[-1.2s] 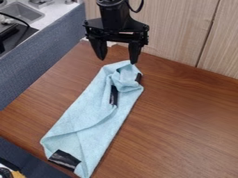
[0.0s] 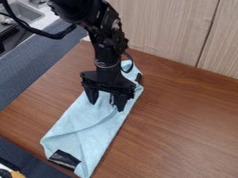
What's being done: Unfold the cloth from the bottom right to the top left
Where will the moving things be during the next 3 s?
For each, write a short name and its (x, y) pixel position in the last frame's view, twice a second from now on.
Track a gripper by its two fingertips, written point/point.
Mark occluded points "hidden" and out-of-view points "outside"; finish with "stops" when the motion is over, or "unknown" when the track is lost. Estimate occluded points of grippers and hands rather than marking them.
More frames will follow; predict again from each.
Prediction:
light blue cloth: (93, 118) (93, 118) (93, 118) (91, 116) (79, 106) (71, 105) (69, 107)
black robot gripper: (93, 104)/(120, 111) (98, 107)/(115, 111) (103, 109)/(109, 111) (82, 86)/(88, 88) (51, 74)/(57, 76) (33, 74)/(42, 75) (23, 79)/(42, 79)

